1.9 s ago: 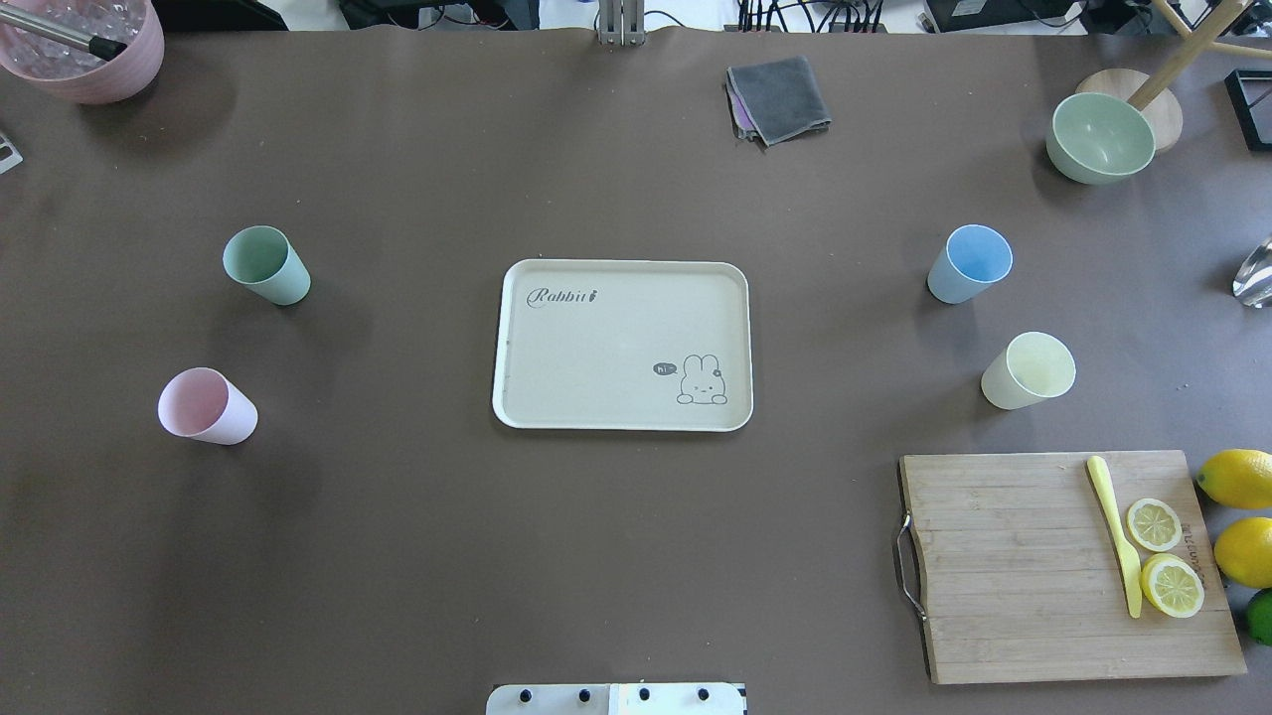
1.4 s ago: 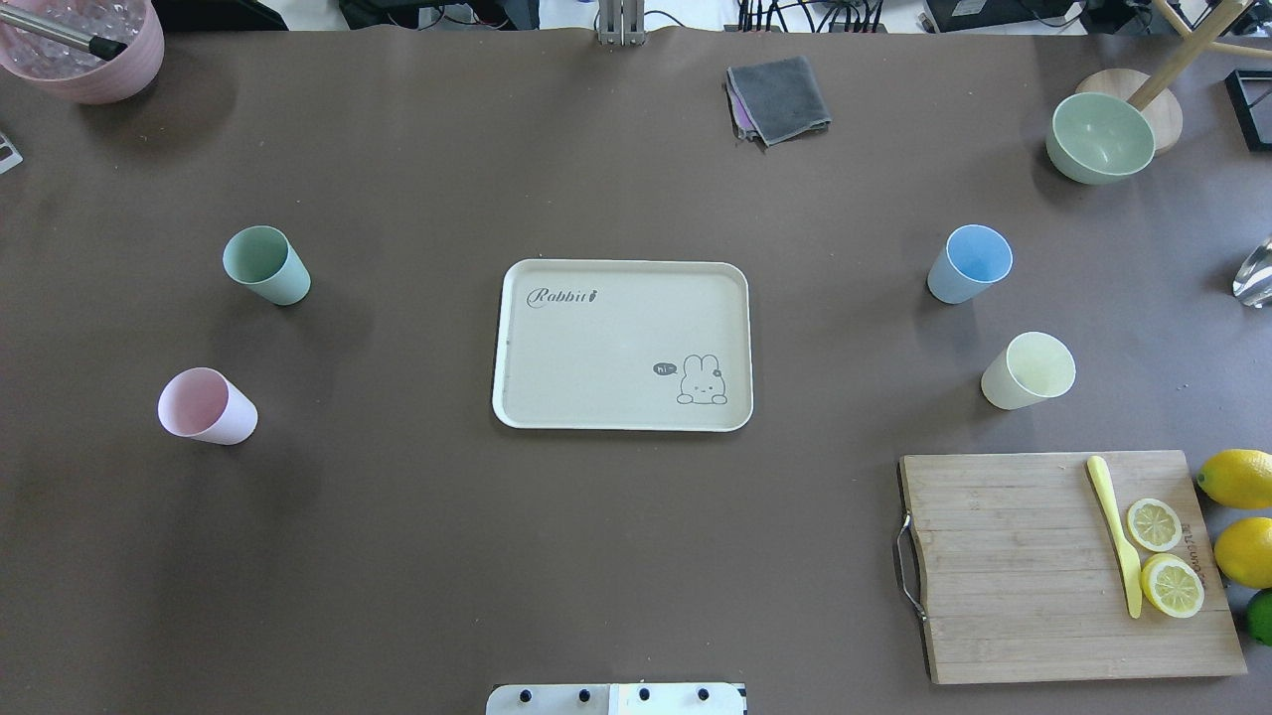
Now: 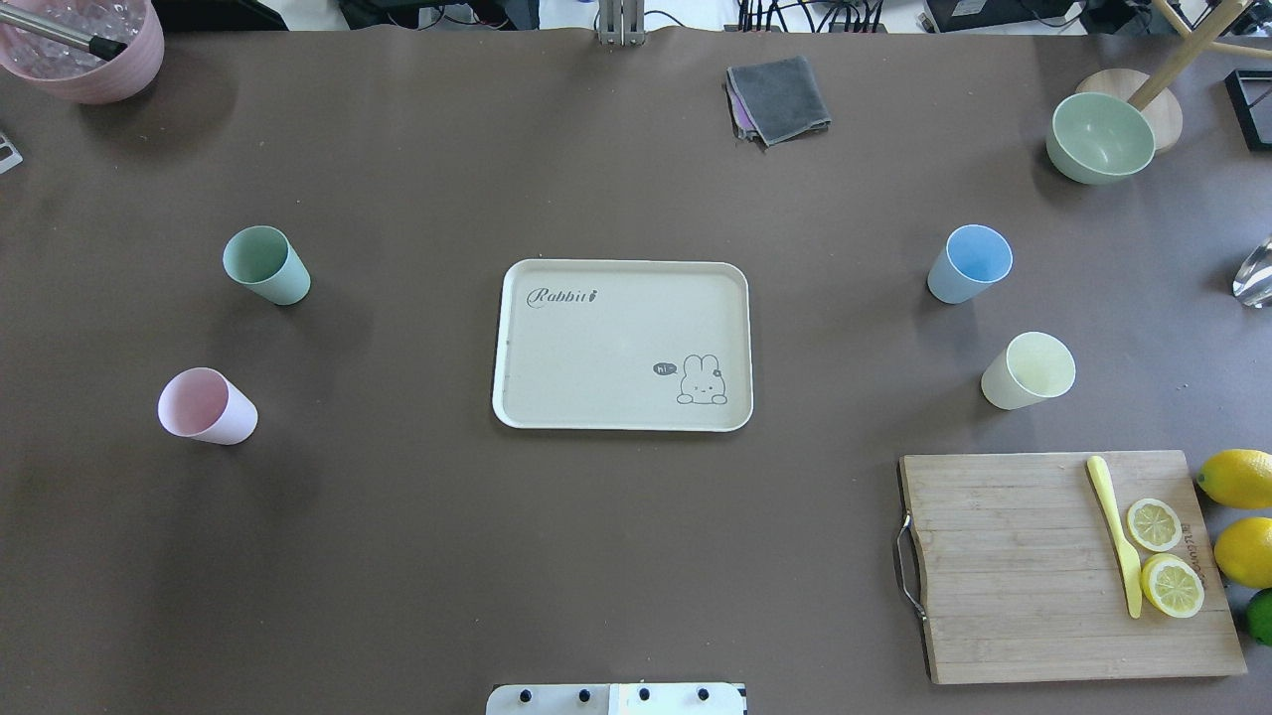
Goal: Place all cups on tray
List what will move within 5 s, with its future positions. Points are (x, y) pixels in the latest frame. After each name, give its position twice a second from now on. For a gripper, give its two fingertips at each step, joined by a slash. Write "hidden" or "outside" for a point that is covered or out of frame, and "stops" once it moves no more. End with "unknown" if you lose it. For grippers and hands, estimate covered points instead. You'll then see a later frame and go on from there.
pale yellow cup: (1028, 371) (1028, 371) (1028, 371) (1028, 371) (1028, 371) (1028, 371) (1028, 371) (1028, 371) (1019, 367) (982, 346) (944, 326)
robot's left gripper: outside outside outside outside outside outside outside/(16, 234) outside/(40, 231) outside/(49, 232) (6, 247)/(83, 239) (105, 290)/(181, 287)
robot's right gripper: outside outside outside (1133, 288)/(1205, 289) (1073, 325)/(1145, 325) (1050, 347)/(1122, 347) (1037, 368)/(1110, 367) (1036, 377)/(1099, 376) (1041, 370)/(1048, 370) (1013, 358)/(1016, 358) (969, 329)/(971, 329)

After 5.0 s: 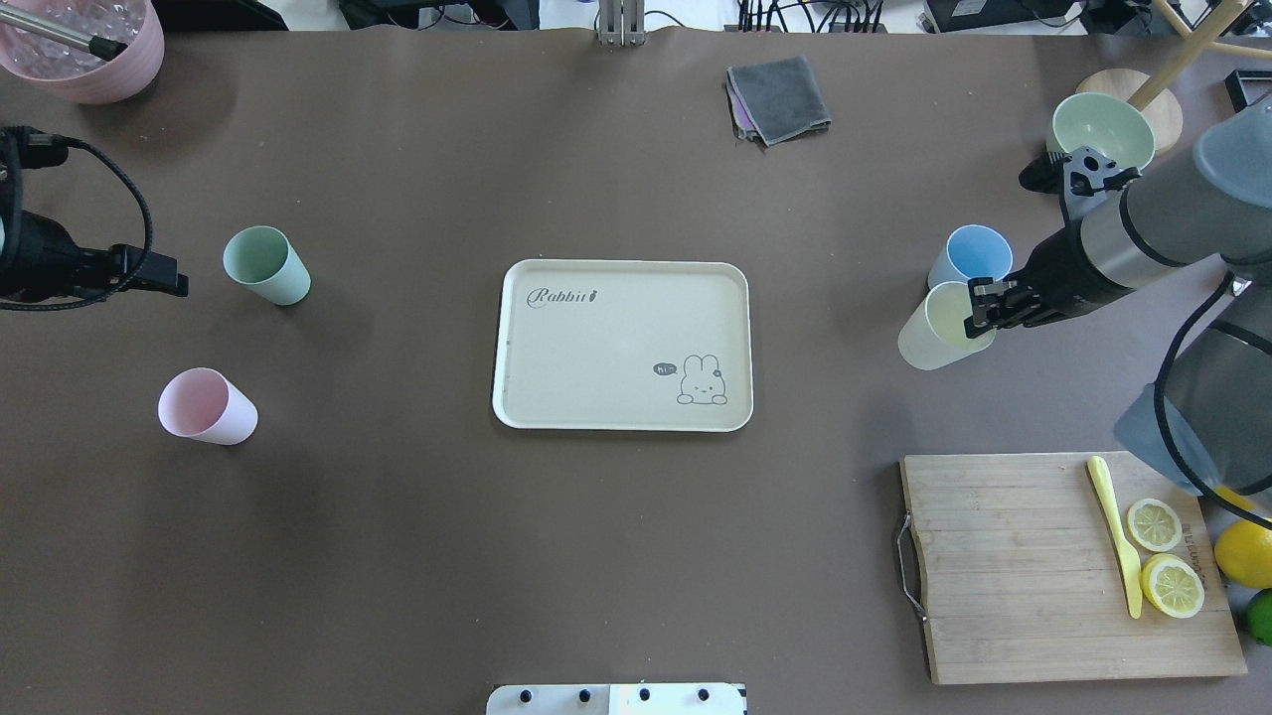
pale yellow cup: (944, 326) (901, 284) (884, 267) (875, 263) (851, 259) (816, 261) (773, 277) (729, 329) (705, 365) stops
pink cup: (207, 405) (207, 405) (207, 405) (207, 403) (227, 384) (273, 356) (339, 313) (421, 274) (483, 273) (521, 314) (559, 355)
robot's left gripper: (105, 290)/(181, 287) (106, 351)/(181, 351) (102, 384)/(175, 387) (136, 383)/(199, 386) (182, 388)/(186, 388) (219, 371)/(221, 371) (306, 308)/(309, 308) (387, 264)/(390, 264) (450, 269)/(453, 268) (496, 326)/(499, 326) (526, 354)/(529, 354)
robot's right gripper: (969, 329)/(971, 329) (925, 288)/(927, 288) (908, 269)/(911, 270) (900, 268)/(903, 268) (882, 261)/(885, 262) (846, 260)/(848, 261) (798, 279)/(801, 279) (753, 343)/(755, 343) (730, 367)/(733, 367) (706, 352)/(740, 355) (717, 288)/(795, 303)

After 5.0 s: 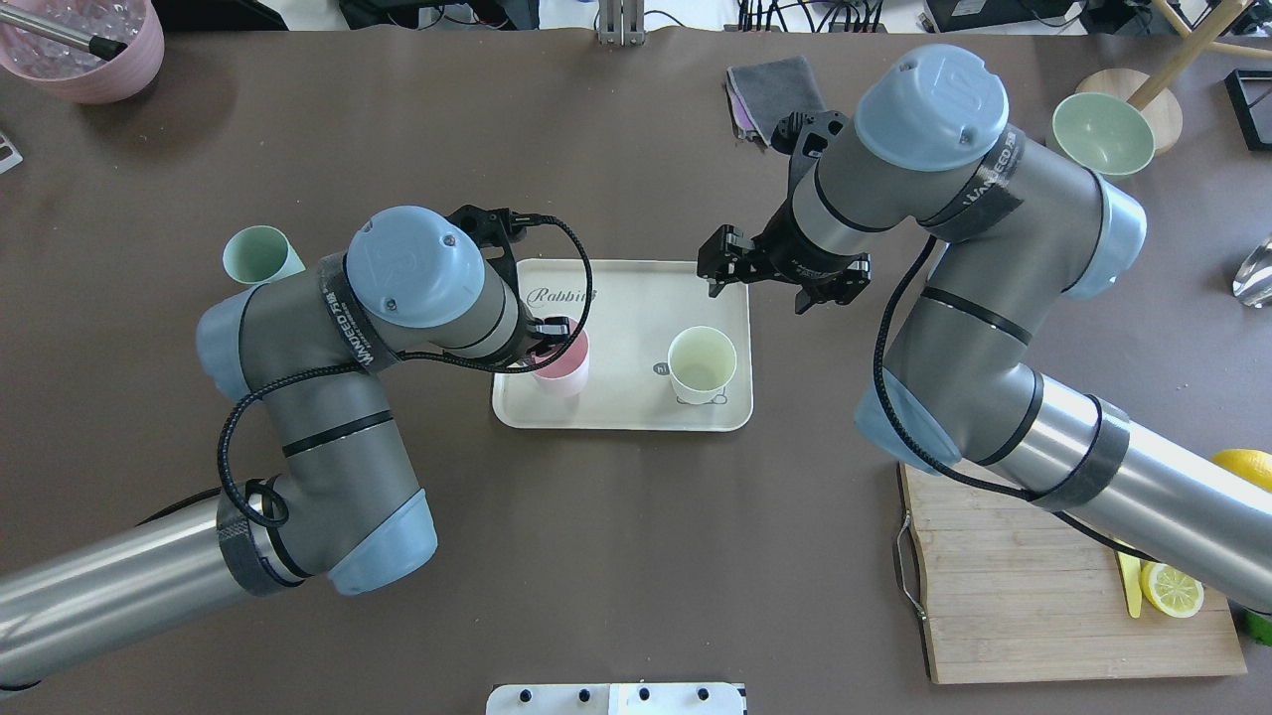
blue cup: hidden (970, 264) (970, 264) (970, 264) (970, 264) (970, 264) (940, 256) (905, 222) (845, 214) (801, 207) (790, 204)
robot's left gripper: (526, 354)/(529, 354) (530, 347)/(537, 347) (464, 302)/(536, 295) (401, 246)/(482, 243) (386, 232)/(467, 231) (338, 192)/(421, 194) (200, 120)/(288, 129) (105, 110)/(190, 130) (141, 178)/(217, 189) (186, 228)/(259, 236) (196, 234)/(264, 241)
robot's right gripper: (717, 288)/(795, 303) (796, 229)/(876, 240) (915, 192)/(994, 194) (979, 237)/(1049, 231) (989, 251)/(1057, 246) (974, 268)/(1017, 265) (966, 261)/(968, 261) (930, 223)/(932, 223) (861, 214)/(864, 214) (825, 212)/(827, 213) (815, 209)/(817, 210)

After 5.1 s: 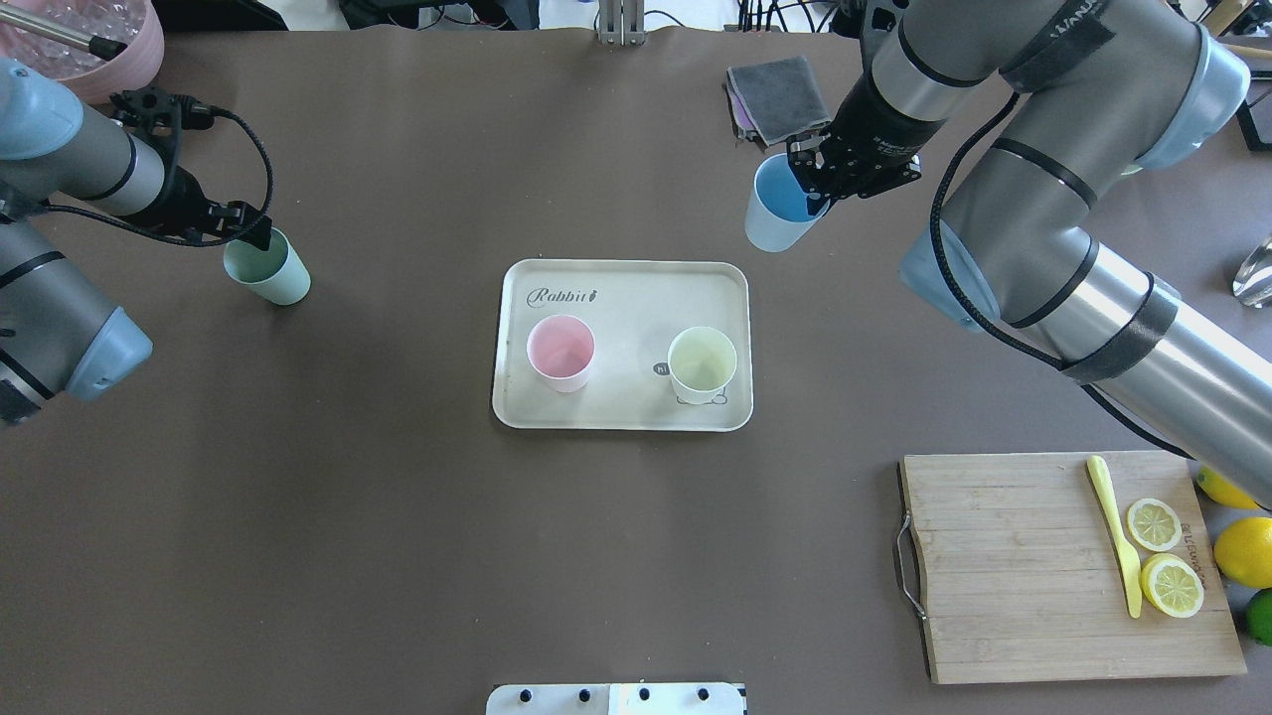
blue cup: (787, 203) (774, 198) (755, 193) (721, 209) (690, 260) (683, 285) stops
green cup: (266, 264) (269, 264) (286, 257) (346, 194) (437, 185) (509, 219) (552, 261) (561, 275) stops
robot's left gripper: (201, 235)/(265, 242) (228, 238)/(260, 242) (256, 238)/(257, 238) (313, 172)/(315, 172) (405, 161)/(406, 161) (487, 211)/(488, 211) (521, 252)/(523, 251) (531, 264)/(532, 264) (531, 264)/(534, 263) (502, 252)/(543, 248) (327, 172)/(405, 175)
robot's right gripper: (813, 208)/(815, 208) (801, 204)/(803, 204) (782, 197)/(785, 197) (750, 212)/(753, 213) (712, 267)/(714, 267) (709, 292)/(711, 292) (708, 272)/(731, 274) (700, 211)/(769, 222) (716, 187)/(791, 201) (758, 180)/(833, 192) (914, 179)/(986, 182)

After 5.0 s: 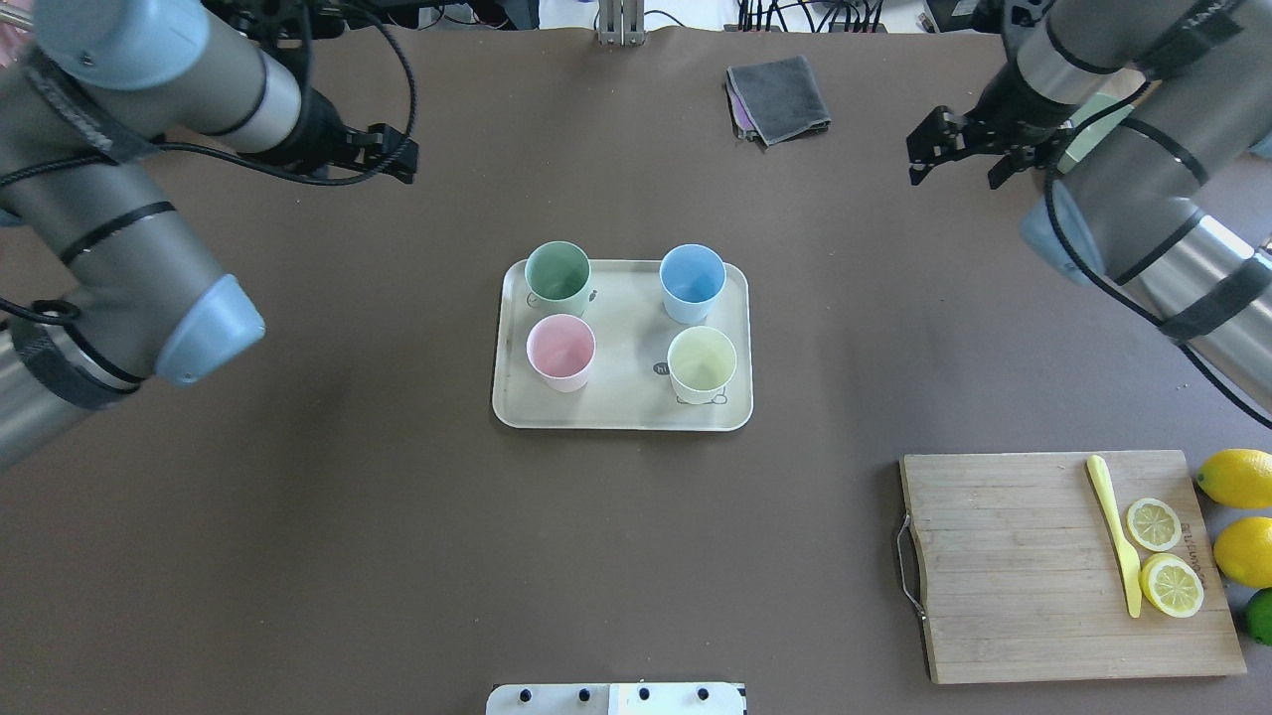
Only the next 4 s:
robot's left gripper: (327, 172)/(405, 175) (68, 122)/(152, 142) outside outside outside outside stops
robot's right gripper: (914, 179)/(986, 182) (1133, 214)/(1205, 207) outside outside outside outside outside stops

